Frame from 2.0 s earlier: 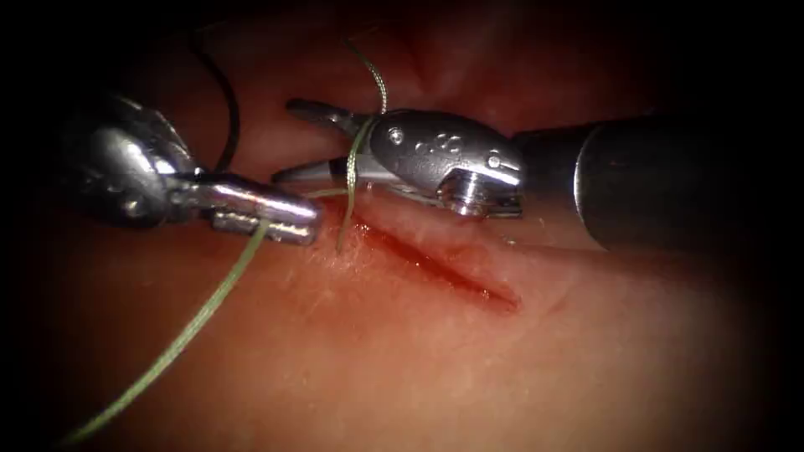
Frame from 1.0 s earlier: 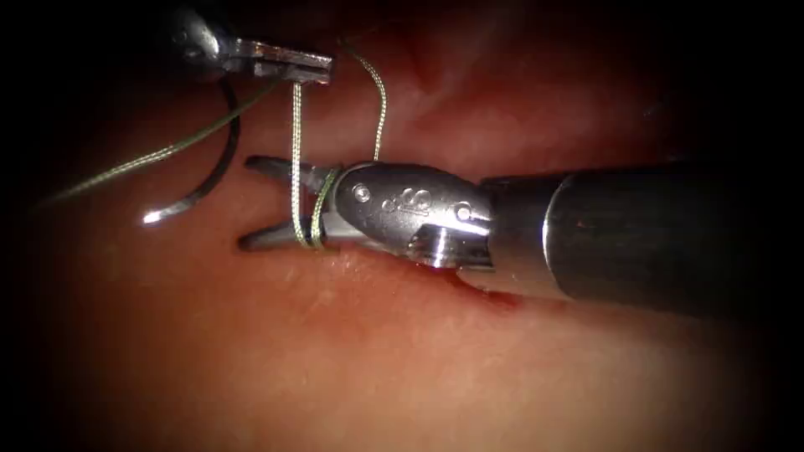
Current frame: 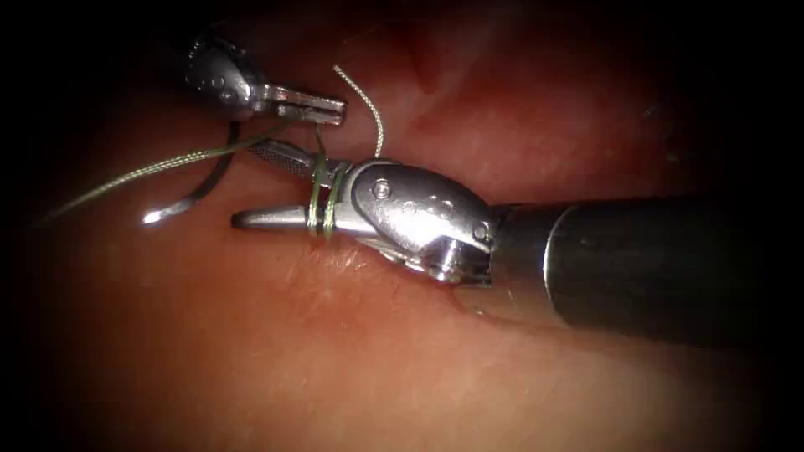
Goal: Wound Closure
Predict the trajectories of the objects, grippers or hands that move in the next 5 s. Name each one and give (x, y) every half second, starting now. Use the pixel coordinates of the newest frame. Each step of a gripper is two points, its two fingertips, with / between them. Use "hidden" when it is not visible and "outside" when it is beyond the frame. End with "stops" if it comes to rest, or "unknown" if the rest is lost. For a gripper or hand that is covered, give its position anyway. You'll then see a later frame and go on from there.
green suture thread: (279, 159) (276, 171) (272, 182) (275, 197) (291, 208) (303, 203) (302, 198) (301, 194) (296, 172) (312, 169) (333, 171)
left gripper: (345, 107)/(342, 121) (327, 139)/(323, 153) (309, 171)/(305, 186) (307, 199)/(304, 214) (342, 201)/(339, 216) (373, 181)/(370, 196) (373, 171)/(370, 185) (372, 166)/(369, 180) (338, 149)/(336, 163) outside outside
right gripper: (251, 146)/(232, 221) (276, 129)/(255, 192) (301, 112)/(277, 163) (329, 114)/(305, 155) (362, 122)/(331, 163) (377, 101)/(334, 150) (373, 90)/(325, 139) (355, 107)/(338, 125) (355, 112)/(347, 122) (348, 140)/(340, 149) (339, 176)/(331, 184)

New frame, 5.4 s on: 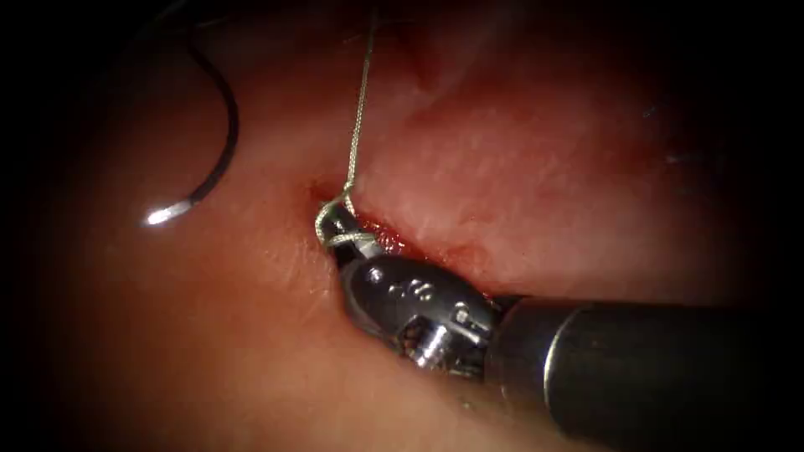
green suture thread: (350, 173) (356, 198) (354, 191) (352, 192) (350, 196) (350, 199) (349, 207) (348, 212) (339, 211) (315, 211) (292, 211)
left gripper: outside outside outside outside outside outside outside outside (342, 44)/(342, 62) (317, 107)/(316, 124) (291, 171)/(290, 186)
right gripper: (332, 205)/(323, 211) (298, 279)/(288, 288) (270, 272)/(260, 281) (253, 288)/(241, 298) (240, 297)/(230, 309) (235, 302)/(210, 336) (226, 324)/(182, 400) (245, 285)/(203, 369) (276, 179)/(242, 246) (270, 149)/(246, 195) (264, 120)/(251, 145)

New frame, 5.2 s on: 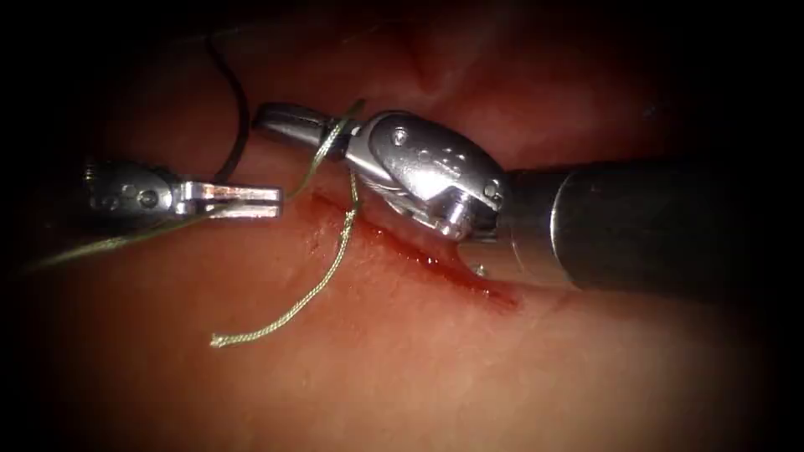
green suture thread: (283, 211) (279, 213) (276, 220) (264, 232) (258, 249) (260, 254) (258, 256) (283, 252) (308, 249) (302, 247) (289, 255)
left gripper: (281, 196)/(280, 211) (276, 200)/(275, 215) (264, 195)/(264, 210) (265, 190)/(264, 205) (265, 202)/(264, 218) (265, 204)/(264, 220) (254, 203)/(253, 220) (197, 250)/(197, 266) (141, 298)/(141, 311) (120, 357)/(122, 372) (88, 426)/(92, 438)
right gripper: (261, 108)/(253, 124) (247, 128)/(242, 144) (250, 175)/(254, 190) (231, 241)/(236, 261) (221, 300)/(270, 372) (223, 319)/(268, 379) (234, 353)/(244, 365) (292, 275)/(301, 287) (350, 197)/(359, 208) (378, 151)/(387, 162) (382, 133)/(389, 146)

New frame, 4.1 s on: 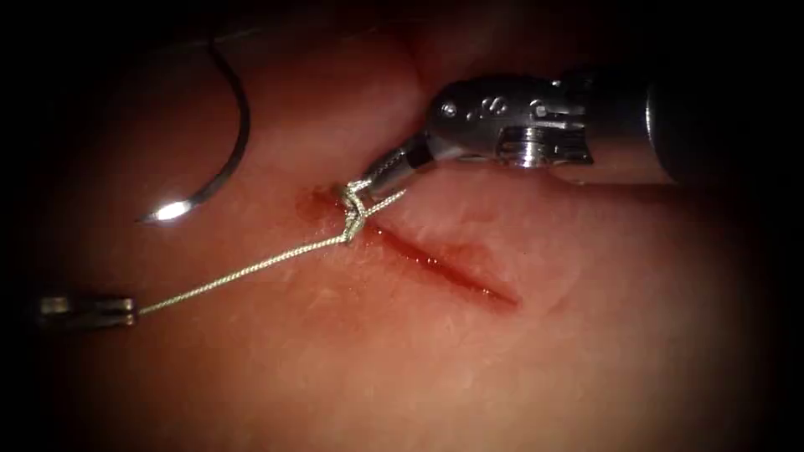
green suture thread: (309, 246) (300, 247) (290, 256) (293, 257) (284, 248) (298, 222) (300, 206) (297, 173) (312, 149) (320, 139) (322, 136)
left gripper: (136, 304)/(136, 319) (116, 371)/(119, 385) (88, 426)/(92, 438) outside (95, 407)/(100, 418) (81, 256)/(85, 274) (148, 149)/(152, 173) (277, 93)/(279, 117) (355, 29)/(356, 50) (375, 43)/(375, 59) (368, 109)/(367, 123)
right gripper: (361, 181)/(369, 191) (382, 143)/(391, 155) (381, 132)/(388, 145) (378, 126)/(384, 140) (391, 119)/(394, 134) (500, 84)/(493, 134) (424, 92)/(411, 145) (284, 126)/(275, 164) (211, 148)/(204, 186) (217, 153)/(207, 193) (263, 149)/(249, 191)

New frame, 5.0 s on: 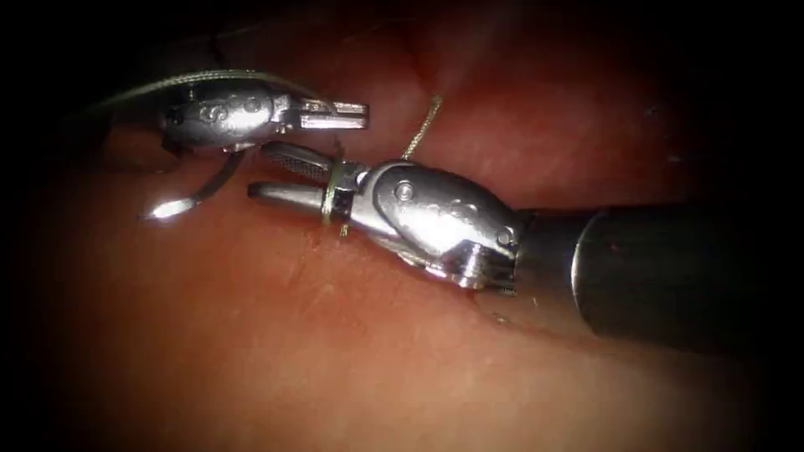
green suture thread: (322, 136) (316, 179) (322, 195) (326, 194) (324, 189) (326, 178) (343, 154) (352, 159) (352, 171) (354, 175) (353, 179)
curved suture needle: (234, 142) (230, 161) (229, 168) stops
left gripper: (368, 109)/(367, 123) (329, 176)/(328, 191) (350, 192)/(350, 209) (380, 182)/(379, 199) (373, 179)/(373, 195) (346, 158)/(346, 174) (344, 81)/(343, 95) outside outside outside outside
right gripper: (263, 149)/(249, 191) (346, 136)/(315, 176) (417, 146)/(373, 175) (433, 156)/(390, 169) (422, 139)/(385, 145) (400, 141)/(379, 150) (372, 164)/(361, 175) (329, 220)/(319, 231) (303, 252)/(293, 264) (303, 249)/(293, 262) (293, 259)/(283, 270)

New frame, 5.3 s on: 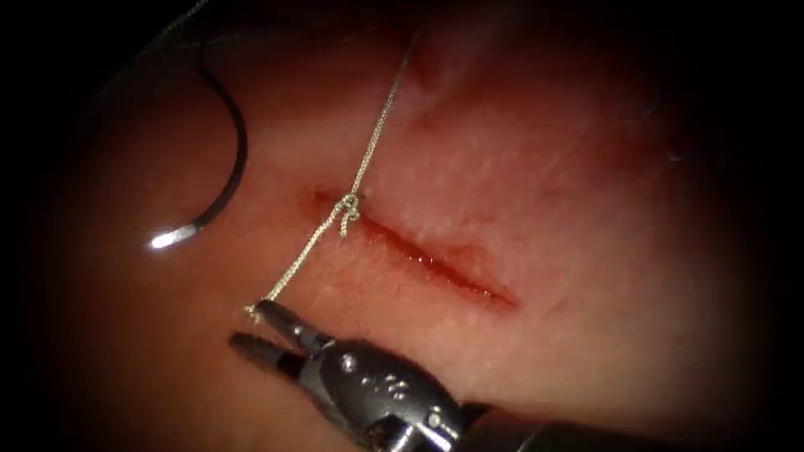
right gripper: (258, 306)/(231, 342) (312, 211)/(275, 255) (367, 116)/(320, 168) (359, 81)/(308, 130) (330, 88)/(280, 136) (311, 115)/(273, 155) (294, 153)/(275, 180) (296, 141)/(285, 159) (298, 134)/(282, 159) (299, 130)/(275, 169) (301, 127)/(268, 178)

